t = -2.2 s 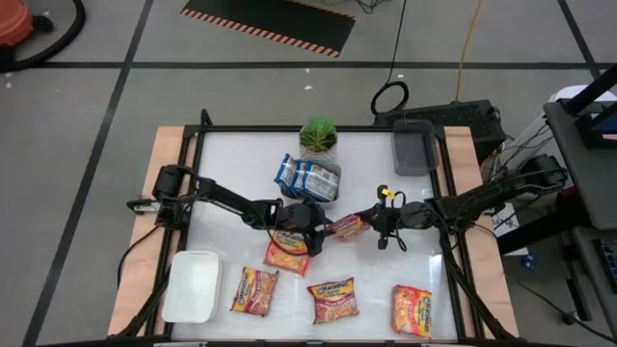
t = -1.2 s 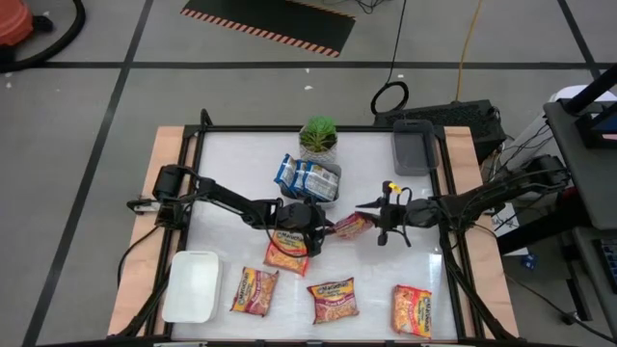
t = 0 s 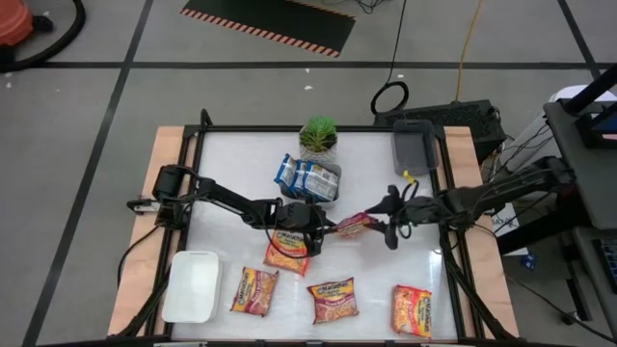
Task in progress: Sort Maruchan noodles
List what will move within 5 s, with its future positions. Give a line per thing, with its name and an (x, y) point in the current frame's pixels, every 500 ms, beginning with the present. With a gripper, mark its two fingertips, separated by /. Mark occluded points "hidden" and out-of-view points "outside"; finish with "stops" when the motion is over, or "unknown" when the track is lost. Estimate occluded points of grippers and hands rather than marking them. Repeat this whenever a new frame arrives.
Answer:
maroon Maruchan noodle packet: (354, 226) (354, 226) (354, 227) (355, 228) (355, 231) (354, 232) (355, 232) (361, 237) (366, 242) stops
robot's left gripper: (336, 226)/(336, 231) (336, 227)/(337, 232) (338, 229)/(338, 233) (337, 230)/(337, 235) (339, 230)/(339, 234) (340, 229)/(339, 234) (337, 226)/(337, 237) (319, 221)/(320, 235) (318, 227)/(318, 241) (320, 221)/(320, 235) (319, 220)/(319, 234)
robot's right gripper: (364, 224)/(365, 212) (358, 231)/(359, 219) (355, 233)/(355, 221) (358, 233)/(359, 218) (356, 234)/(356, 226) (357, 231)/(356, 229) (357, 225)/(356, 222) (360, 211)/(360, 208) (361, 228)/(361, 221) (375, 229)/(375, 223) (374, 250)/(374, 244)

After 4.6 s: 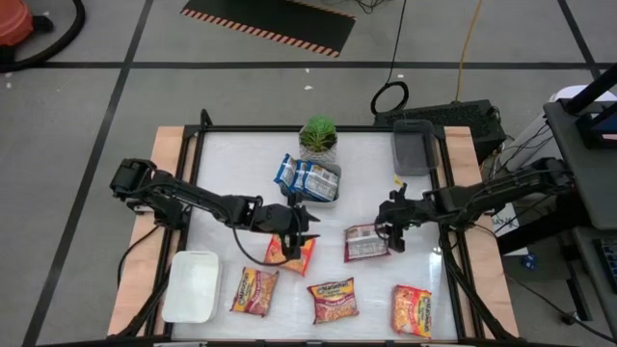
maroon Maruchan noodle packet: (366, 242) (366, 242) (367, 242) (367, 242) (367, 242) (365, 242) (365, 240) (369, 227) (371, 199) (366, 196) (362, 197)
robot's left gripper: (320, 221)/(320, 235) (318, 221)/(318, 235) (313, 228)/(314, 242) (316, 225)/(317, 239) (316, 228)/(317, 242) (316, 228)/(317, 242) (321, 233)/(321, 248) (324, 234)/(324, 251) (337, 229)/(340, 251) (348, 204)/(353, 217) (348, 194)/(356, 208)
robot's right gripper: (375, 230)/(376, 224) (375, 260)/(375, 253) (384, 262)/(386, 256) (396, 256)/(398, 250) (392, 249)/(397, 237) (387, 247)/(388, 243) (381, 241)/(381, 241) (381, 216)/(381, 216) (383, 189)/(383, 189) (373, 194)/(373, 194) (369, 189)/(369, 189)

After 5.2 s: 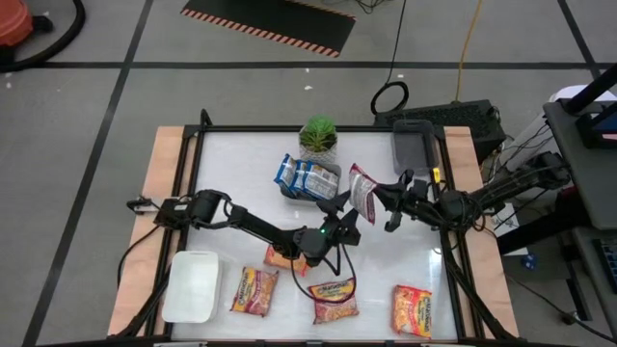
maroon Maruchan noodle packet: (362, 193) (360, 191) (358, 194) (361, 194) (361, 195) (361, 195) (362, 194) (363, 194) (363, 195) (357, 200) (347, 213)
robot's left gripper: (351, 190)/(360, 203) (347, 193)/(356, 205) (336, 182)/(350, 194) (335, 191)/(348, 202) (336, 210)/(348, 220) (346, 210)/(357, 226) (337, 195)/(349, 210) (348, 194)/(356, 210) (353, 197)/(357, 207) (344, 203)/(346, 210) (331, 215)/(332, 223)
robot's right gripper: (369, 187)/(369, 187) (369, 185)/(369, 185) (366, 190)/(366, 190) (366, 191)/(366, 191) (368, 190)/(368, 190) (368, 191)/(368, 191) (368, 192)/(368, 192) (368, 192)/(368, 192) (368, 192)/(368, 192) (368, 196)/(368, 194) (362, 224)/(362, 214)

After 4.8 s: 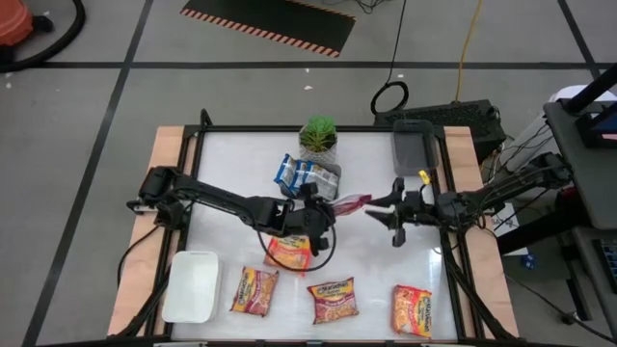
maroon Maruchan noodle packet: (348, 205) (345, 224) (346, 227) (347, 228) (347, 229) (348, 229) (348, 229) (350, 213) (353, 192) (359, 156) (374, 145)
robot's left gripper: (334, 204)/(335, 212) (333, 221)/(334, 230) (335, 225)/(335, 233) (334, 226)/(335, 234) (335, 228)/(335, 236) (336, 229)/(336, 237) (336, 228)/(336, 237) (331, 213)/(336, 236) (296, 207)/(303, 232) (276, 205)/(283, 229) (271, 204)/(277, 228)
robot's right gripper: (366, 212)/(366, 204) (357, 231)/(357, 219) (354, 241)/(352, 223) (355, 237)/(354, 217) (349, 244)/(348, 219) (347, 240)/(346, 223) (347, 235)/(346, 225) (348, 232)/(348, 222) (355, 205)/(356, 196) (359, 165)/(362, 156) (376, 151)/(379, 143)

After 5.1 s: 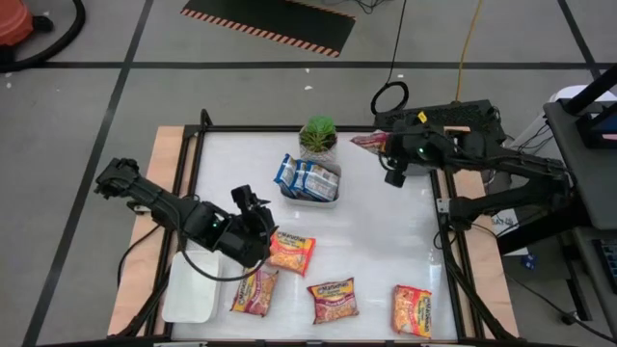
maroon Maruchan noodle packet: (377, 144) (394, 138) (408, 137) (413, 143) stops
robot's right gripper: (379, 151)/(382, 143) (400, 140)/(402, 132) (410, 137)/(410, 129) (414, 139)/(415, 132) (413, 144)/(413, 138) (411, 141)/(412, 134) (413, 135)/(416, 125) (410, 139)/(414, 129) (416, 168)/(418, 157) (414, 164)/(417, 154) (423, 161)/(427, 151)

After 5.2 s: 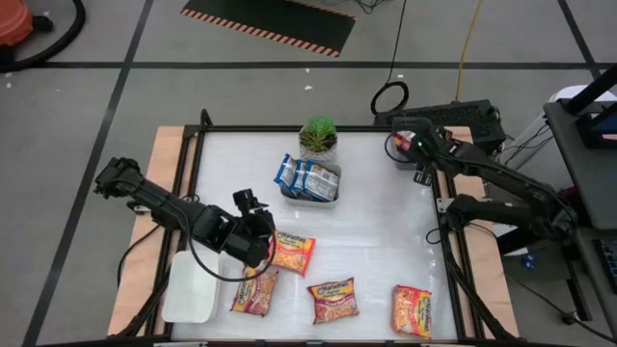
robot's right gripper: (423, 155)/(428, 145) (427, 166)/(431, 156) (421, 161)/(426, 152) (429, 154)/(435, 144) (422, 161)/(428, 152) (417, 155)/(422, 145) (420, 156)/(425, 147) (421, 157)/(426, 147) (429, 161)/(434, 151) (426, 161)/(433, 152) (412, 164)/(420, 157)

